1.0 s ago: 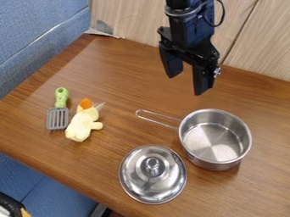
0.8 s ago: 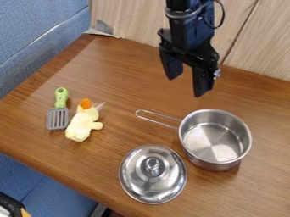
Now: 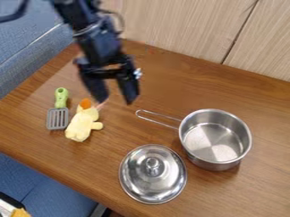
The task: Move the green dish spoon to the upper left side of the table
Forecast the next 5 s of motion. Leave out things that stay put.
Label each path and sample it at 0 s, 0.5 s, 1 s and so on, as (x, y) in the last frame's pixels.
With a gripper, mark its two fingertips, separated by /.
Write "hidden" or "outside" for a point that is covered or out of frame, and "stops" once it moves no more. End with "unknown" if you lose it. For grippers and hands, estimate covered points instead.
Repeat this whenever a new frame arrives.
green-handled grey spatula: (59, 111) (59, 111) (59, 111) (59, 111) (59, 111) (56, 107) (44, 92) (66, 81) (80, 87) (75, 103) (81, 104)
yellow plush duck: (83, 121) (83, 121) (83, 121) (83, 121) (83, 121) (83, 121) (83, 121) (83, 121) (83, 121) (83, 121) (89, 114)
black robot gripper: (102, 102)/(130, 103) (55, 103)/(91, 98) (36, 92)/(72, 85) (40, 99)/(74, 94) (49, 104)/(77, 101) (56, 98)/(74, 97) (45, 82)/(65, 82) (65, 69)/(86, 69) (80, 75)/(100, 76) (76, 92)/(96, 93) (83, 93)/(102, 95)

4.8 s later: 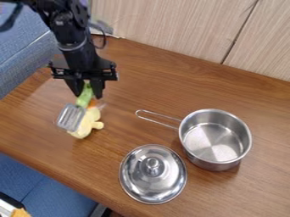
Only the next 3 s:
green-handled grey spatula: (76, 109) (87, 96) (105, 77) (116, 59) (121, 48) (109, 60) (100, 61)
yellow plush duck: (85, 120) (93, 105) (110, 87) (122, 73) stops
black robot gripper: (78, 97)/(98, 99) (90, 87)/(108, 89) (107, 72)/(124, 76) (118, 55)/(134, 58) (123, 42)/(139, 45) (110, 55)/(125, 57) (103, 58)/(118, 60)

